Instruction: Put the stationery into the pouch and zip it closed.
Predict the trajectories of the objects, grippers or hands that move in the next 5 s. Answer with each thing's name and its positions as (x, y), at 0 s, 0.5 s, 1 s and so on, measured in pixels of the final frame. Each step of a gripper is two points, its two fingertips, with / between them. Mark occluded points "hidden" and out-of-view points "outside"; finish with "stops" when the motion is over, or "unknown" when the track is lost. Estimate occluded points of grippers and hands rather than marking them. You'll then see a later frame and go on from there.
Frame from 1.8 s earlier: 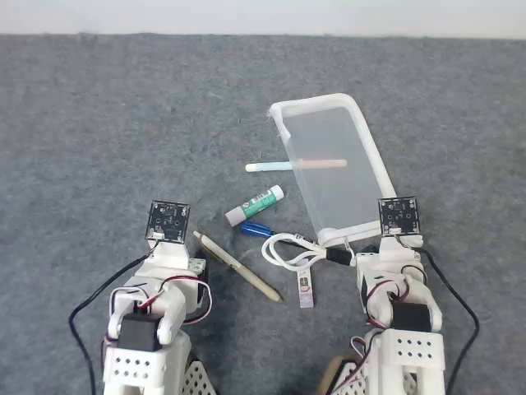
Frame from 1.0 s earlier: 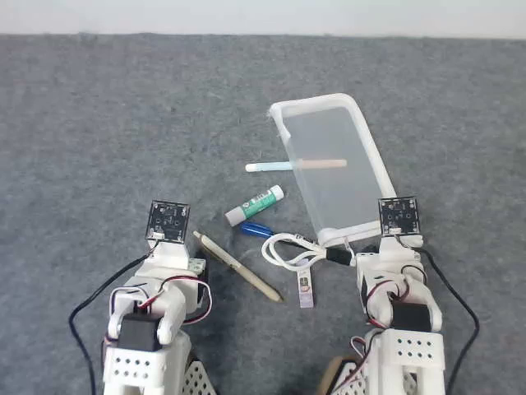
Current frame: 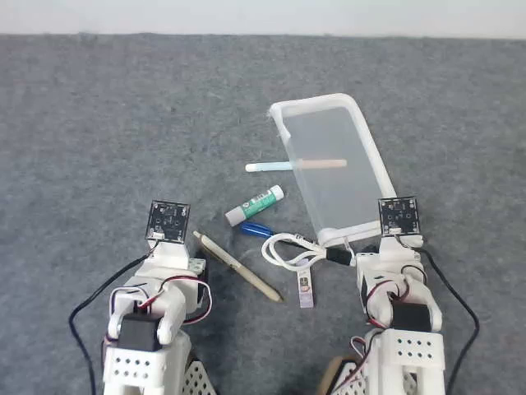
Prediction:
right gripper: (388, 260)/(381, 261) (388, 260)/(381, 261) (388, 260)/(381, 261) (388, 260)/(381, 261) (388, 260)/(381, 261) (381, 256)/(375, 257) (376, 251)/(369, 251) (375, 236)/(368, 237) (375, 222)/(368, 223) (369, 215)/(361, 216) (354, 221)/(345, 222)

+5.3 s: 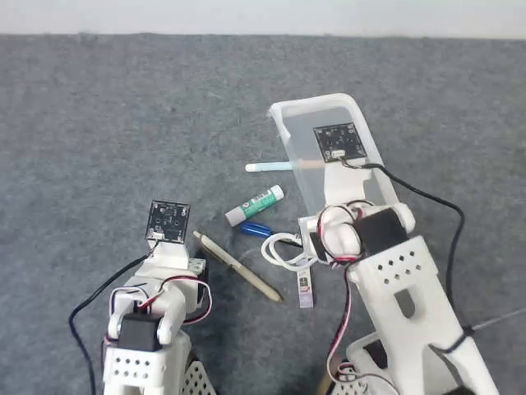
white mesh zipper pouch: (333, 170) (333, 170) (333, 170) (334, 171) (335, 171) (337, 172) (338, 173) (338, 172) (338, 171) (338, 171) (342, 165)
right gripper: (345, 224)/(335, 225) (341, 228)/(323, 230) (341, 237)/(318, 239) (343, 246)/(318, 249) (345, 253)/(318, 256) (347, 258)/(319, 262) (347, 261)/(320, 265) (351, 259)/(326, 263) (362, 251)/(339, 256) (365, 251)/(342, 255) (364, 248)/(341, 251)

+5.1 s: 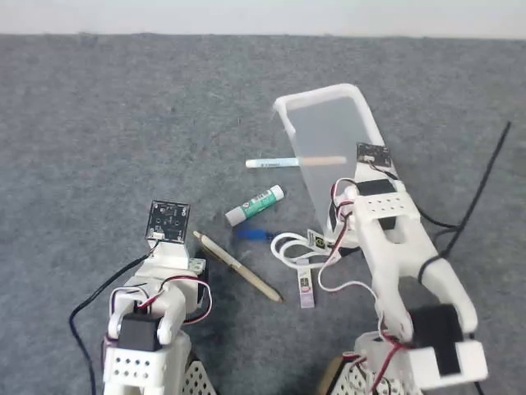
white mesh zipper pouch: (343, 163) (350, 158) (350, 156) (346, 161) (343, 164) (343, 163) (343, 161) (343, 161) (343, 159) (339, 157) (324, 154)
right gripper: (364, 248)/(341, 250) (362, 248)/(340, 249) (362, 250)/(343, 251) (364, 251)/(349, 255) (366, 251)/(355, 259) (364, 253)/(356, 260) (363, 255)/(356, 261) (363, 255)/(355, 260) (361, 248)/(354, 253) (355, 236)/(348, 241) (332, 217)/(325, 222)

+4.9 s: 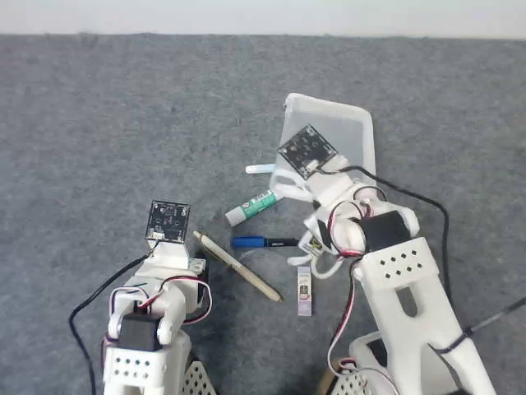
white mesh zipper pouch: (325, 154) (319, 156) (327, 161) (327, 164) (327, 165) (327, 166) (323, 170) (320, 174) (318, 177) (306, 176) (280, 171)
left gripper: (177, 268)/(182, 269) (177, 268)/(182, 269) (177, 268)/(182, 269) (185, 250)/(191, 252) (201, 226)/(222, 233) (221, 202)/(265, 218) (233, 193)/(285, 212) (235, 192)/(286, 211) (232, 192)/(281, 210) (234, 194)/(257, 205) (218, 194)/(225, 199)
right gripper: (334, 221)/(328, 225) (321, 205)/(315, 210) (321, 207)/(313, 211) (323, 204)/(315, 209) (324, 202)/(315, 207) (324, 202)/(315, 207) (317, 208)/(308, 213) (311, 218)/(303, 223) (307, 228)/(299, 233) (307, 224)/(298, 230) (316, 217)/(306, 223)

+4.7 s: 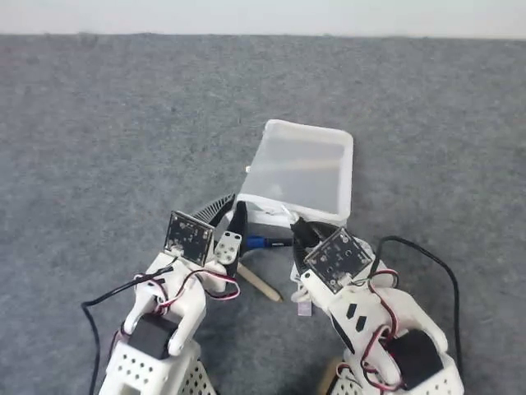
white mesh zipper pouch: (299, 174) (267, 169) (270, 169) (273, 170) (275, 172) (276, 174) (275, 174) (267, 174) (251, 175) (234, 175) (218, 173)
left gripper: (235, 194)/(242, 201) (207, 193)/(213, 197) (204, 192)/(225, 199) (204, 191)/(237, 201) (211, 193)/(250, 206) (214, 194)/(255, 209) (212, 194)/(250, 209) (205, 192)/(237, 206) (189, 190)/(207, 197) (171, 187)/(178, 189) (154, 183)/(160, 184)
right gripper: (307, 222)/(298, 228) (321, 213)/(311, 220) (334, 206)/(324, 212) (339, 203)/(329, 209) (334, 206)/(324, 212) (331, 207)/(321, 214) (332, 207)/(321, 214) (335, 205)/(321, 214) (344, 200)/(322, 214) (351, 198)/(322, 215) (352, 204)/(322, 212)

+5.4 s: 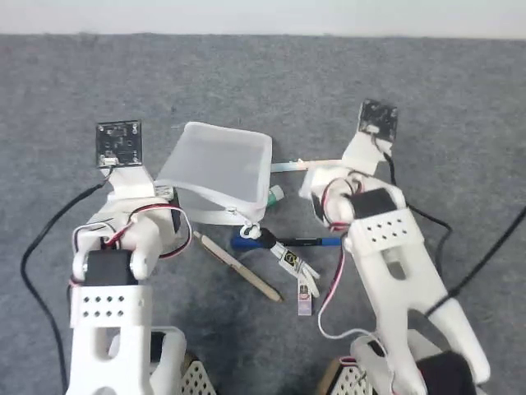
white mesh zipper pouch: (218, 173) (218, 173) (212, 173) (210, 173) (210, 173) (210, 173) (210, 173) (210, 173) (215, 171) (220, 168) (224, 160)
pastel blue and pink pen: (296, 167) (296, 167) (296, 167) (296, 167) (296, 167) (297, 165) (303, 181) (311, 185) (329, 192) (344, 197) (344, 197)
green and white glue stick: (255, 206) (255, 206) (255, 206) (255, 206) (255, 206) (255, 206) (260, 217) (266, 231) (270, 232) stops
left gripper: (154, 183)/(160, 184) (154, 183)/(160, 184) (148, 183)/(155, 184) (147, 183)/(154, 184) (147, 183)/(154, 184) (147, 183)/(154, 184) (147, 183)/(154, 184) (147, 183)/(154, 184) (148, 173)/(155, 173) (150, 159)/(158, 160) (159, 135)/(167, 137)
right gripper: (348, 196)/(319, 186) (339, 180)/(312, 163) (339, 177)/(316, 159) (341, 175)/(323, 157) (343, 173)/(331, 157) (340, 170)/(334, 157) (342, 166)/(334, 155) (346, 158)/(336, 147) (362, 162)/(350, 151) (374, 165)/(361, 155) (374, 165)/(361, 155)

